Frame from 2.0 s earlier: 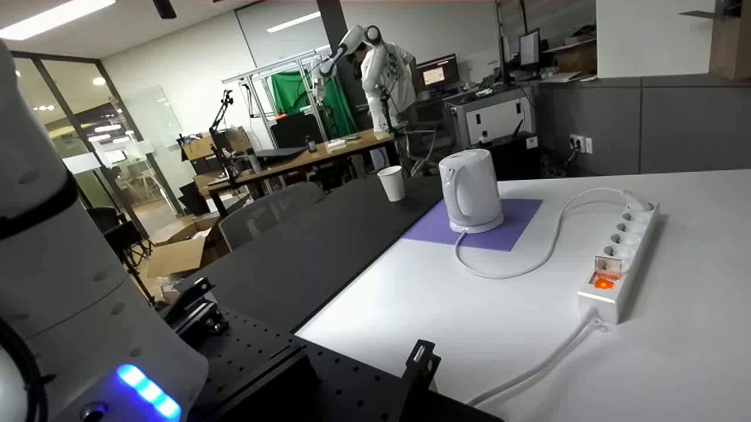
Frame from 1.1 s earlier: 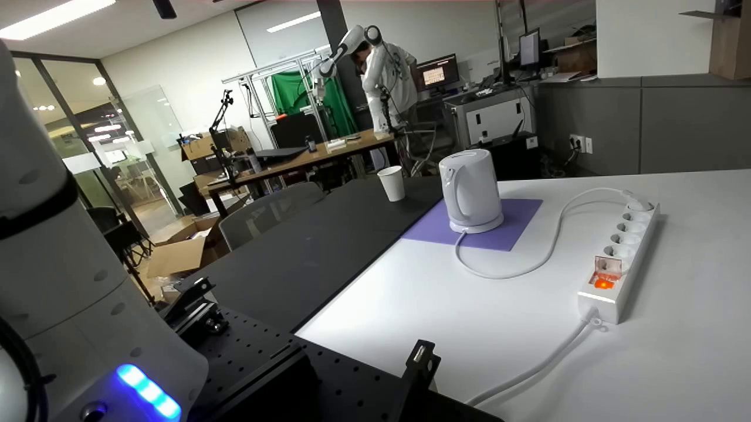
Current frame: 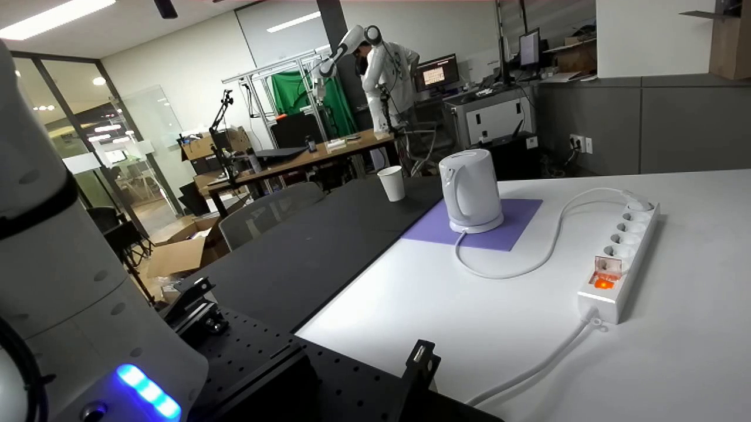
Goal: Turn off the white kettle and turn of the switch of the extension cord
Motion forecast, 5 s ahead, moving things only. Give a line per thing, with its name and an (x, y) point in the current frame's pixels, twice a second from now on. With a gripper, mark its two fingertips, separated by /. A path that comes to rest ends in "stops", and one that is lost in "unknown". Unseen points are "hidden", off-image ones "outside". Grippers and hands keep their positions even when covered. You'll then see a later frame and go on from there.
gripper: outside/(175, 15) outside/(253, 19) (383, 31)/(359, 41) (417, 69)/(417, 69) (430, 89)/(429, 89) (429, 86)/(428, 86) (434, 85)/(433, 85) (444, 126)/(444, 126) (451, 161)/(450, 161) (455, 168)/(455, 168) (457, 166)/(457, 166)

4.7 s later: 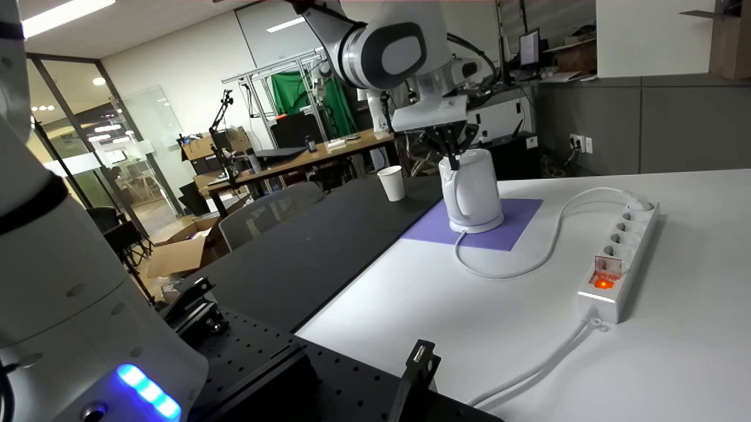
gripper: (457, 167)/(456, 167) (457, 164)/(457, 164) (449, 155)/(448, 155) (453, 138)/(453, 138) (452, 137)/(452, 137) (447, 143)/(447, 143) (444, 158)/(444, 158) (444, 167)/(444, 167) (446, 170)/(446, 170) (445, 176)/(444, 176) (446, 177)/(446, 177)

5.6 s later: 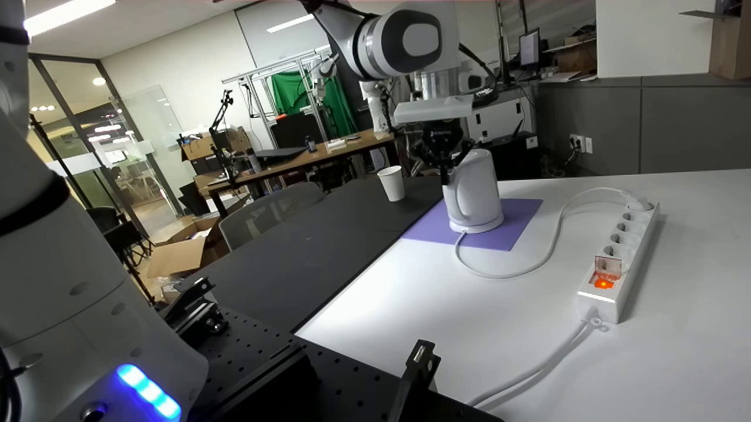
gripper: (446, 183)/(446, 183) (446, 183)/(446, 183) (442, 184)/(442, 184) (442, 180)/(441, 180) (446, 176)/(445, 176) (446, 178)/(446, 178) (449, 188)/(448, 188) (460, 166)/(460, 166) (503, 119)/(503, 120) (548, 141)/(548, 141) (583, 213)/(583, 213)

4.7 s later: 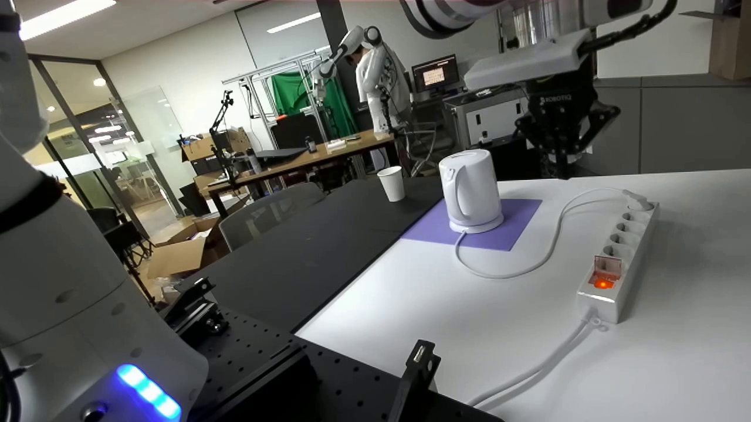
gripper: (567, 173)/(566, 173) (586, 243)/(586, 243) (586, 262)/(585, 262) (589, 263)/(589, 263) (598, 281)/(597, 280) (605, 282)/(604, 281) (606, 284)/(606, 284) (614, 285)/(613, 285) (615, 281)/(614, 281) (611, 279)/(611, 279) (581, 264)/(581, 264)

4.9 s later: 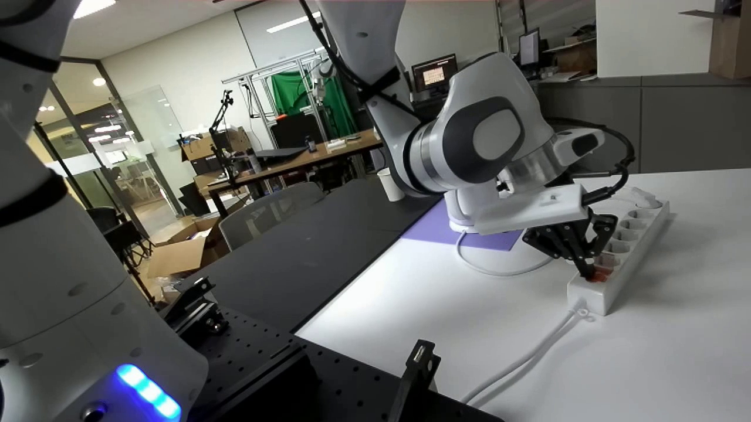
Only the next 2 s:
gripper: (591, 272)/(590, 272) (573, 226)/(572, 226) (581, 195)/(551, 200) (588, 175)/(529, 185) (587, 176)/(526, 186)

